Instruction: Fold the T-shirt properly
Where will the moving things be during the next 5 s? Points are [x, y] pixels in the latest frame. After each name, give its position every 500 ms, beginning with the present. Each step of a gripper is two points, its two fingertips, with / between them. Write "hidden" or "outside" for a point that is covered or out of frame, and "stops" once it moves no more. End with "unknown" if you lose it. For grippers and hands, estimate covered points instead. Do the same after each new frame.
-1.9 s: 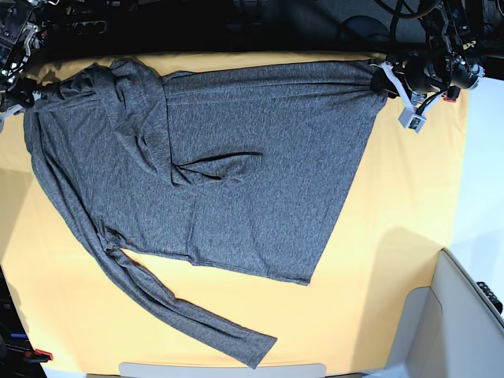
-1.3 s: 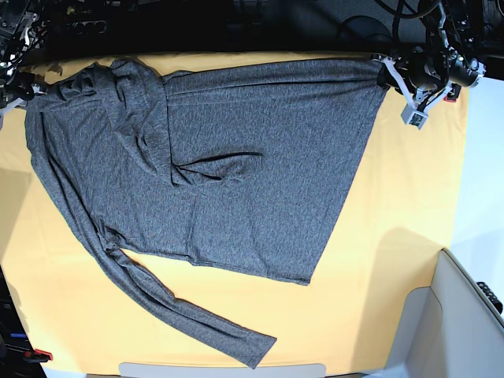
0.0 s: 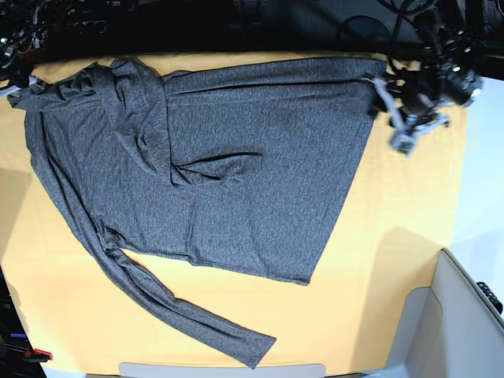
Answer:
robot's left gripper: [388, 117]/[371, 107] [295, 127]/[281, 108] [237, 132]/[223, 110] [240, 122]/[225, 101] [241, 110]/[227, 89] [248, 108]/[233, 88] [248, 106]/[233, 85] [248, 106]/[233, 85] [248, 102]/[233, 82] [256, 108]/[241, 89] [257, 108]/[242, 89]
robot's right gripper: [17, 88]/[2, 82] [57, 88]/[42, 81] [85, 89]/[72, 82] [87, 112]/[77, 106] [108, 124]/[95, 117] [113, 123]/[101, 115] [129, 120]/[117, 113] [139, 124]/[139, 124] [157, 159]/[156, 159] [156, 182]/[156, 181] [161, 187]/[157, 185]

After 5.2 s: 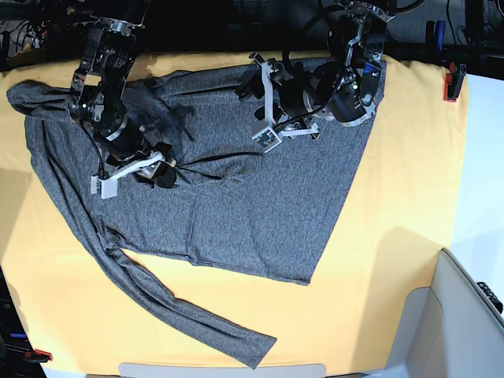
robot's left gripper: [257, 108]/[241, 89] [289, 146]/[269, 132] [282, 163]/[264, 157] [272, 168]/[255, 164] [264, 173]/[248, 170] [243, 172]/[228, 167] [239, 171]/[233, 169] [243, 173]/[242, 173] [320, 189]/[318, 188] [362, 165]/[360, 165] [360, 165]/[359, 165]
robot's right gripper: [176, 181]/[160, 175] [143, 159]/[125, 152] [137, 124]/[120, 117] [125, 120]/[108, 112] [125, 121]/[108, 113] [126, 121]/[108, 113] [126, 123]/[108, 115] [126, 122]/[108, 115] [126, 123]/[109, 116] [127, 122]/[109, 114] [127, 118]/[110, 110]

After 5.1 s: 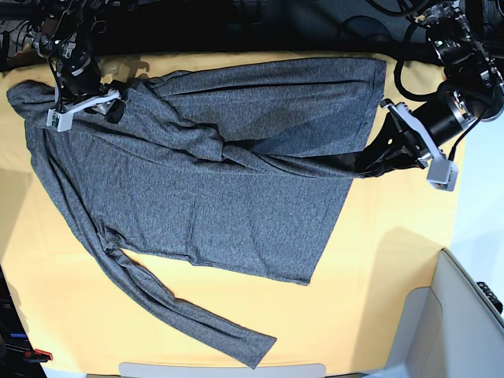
robot's left gripper: [359, 167]/[358, 166] [355, 159]/[354, 158] [363, 131]/[362, 130] [385, 126]/[369, 117] [392, 136]/[375, 126] [391, 132]/[375, 123] [391, 132]/[374, 123] [391, 132]/[374, 123] [391, 132]/[374, 123] [395, 161]/[379, 153] [367, 220]/[352, 221]
robot's right gripper: [123, 117]/[105, 109] [121, 121]/[104, 113] [121, 122]/[103, 115] [121, 122]/[103, 114] [79, 176]/[61, 166] [65, 208]/[46, 201] [78, 212]/[60, 205] [61, 213]/[44, 204] [83, 219]/[66, 209] [80, 209]/[79, 208] [83, 209]/[82, 209]

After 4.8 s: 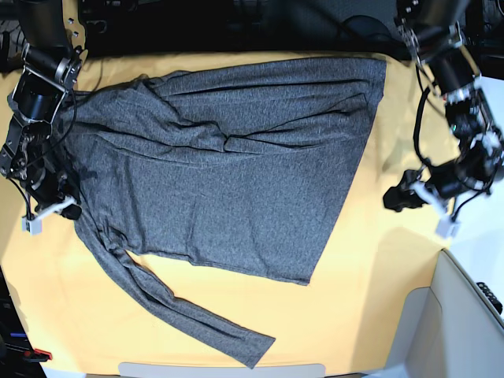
grey long-sleeved T-shirt: [202, 170] [202, 170] [202, 170] [202, 170] [202, 170] [204, 170] [206, 169] [201, 154] [188, 134] stops
robot's left gripper: [397, 200]/[383, 200] [332, 238]/[316, 240] [340, 259]/[324, 265] [334, 248]/[319, 255] [309, 250]/[294, 257] [303, 253]/[302, 253] [326, 259]/[325, 259] [349, 209]/[348, 209] [366, 144]/[365, 144] [372, 132]/[357, 127] [383, 152]/[366, 145]
robot's right gripper: [83, 209]/[81, 209] [85, 208]/[83, 207] [85, 206]/[84, 205] [85, 206]/[84, 205] [86, 206]/[85, 205] [90, 207]/[88, 206] [85, 197]/[83, 197] [63, 191]/[61, 191] [53, 154]/[51, 154] [64, 140]/[44, 140] [31, 197]/[11, 193]

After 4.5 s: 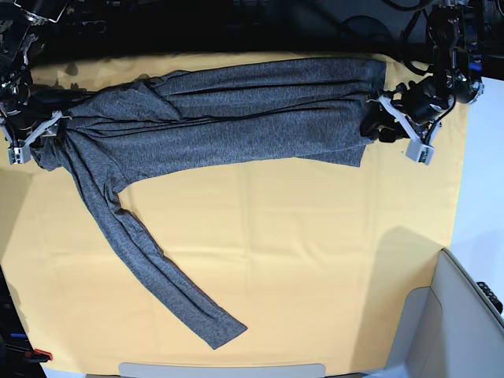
grey long-sleeved T-shirt: [188, 132] [188, 132] [188, 132] [190, 132] [192, 130] [198, 127] stops
robot's left gripper: [372, 132]/[357, 127] [383, 152]/[366, 145] [382, 152]/[365, 145] [382, 152]/[365, 145] [382, 152]/[365, 146] [380, 153]/[363, 147] [378, 152]/[361, 146] [374, 144]/[358, 138] [373, 144]/[357, 138] [373, 144]/[357, 138] [373, 149]/[357, 142]
robot's right gripper: [64, 140]/[44, 140] [31, 197]/[11, 193] [98, 223]/[82, 218] [116, 223]/[109, 221] [108, 209]/[107, 210] [168, 128]/[167, 128] [194, 112]/[171, 126] [171, 226]/[139, 223] [180, 273]/[159, 255] [168, 275]/[148, 254] [184, 269]/[170, 254]

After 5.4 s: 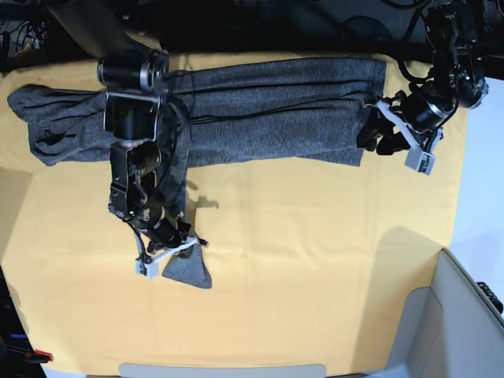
robot's left gripper: [373, 148]/[357, 142] [373, 148]/[357, 142] [373, 147]/[356, 141] [389, 153]/[373, 148] [395, 144]/[379, 140] [394, 142]/[377, 137] [393, 139]/[377, 135] [396, 132]/[380, 129] [389, 109]/[374, 103] [384, 115]/[370, 111] [403, 128]/[388, 125]
robot's right gripper: [189, 250]/[189, 250] [270, 171]/[270, 172] [317, 137]/[317, 137] [339, 113]/[320, 133] [269, 189]/[241, 199] [258, 157]/[257, 157] [317, 114]/[316, 116] [334, 146]/[333, 148] [167, 186]/[165, 186] [127, 171]/[126, 171] [129, 165]/[128, 165]

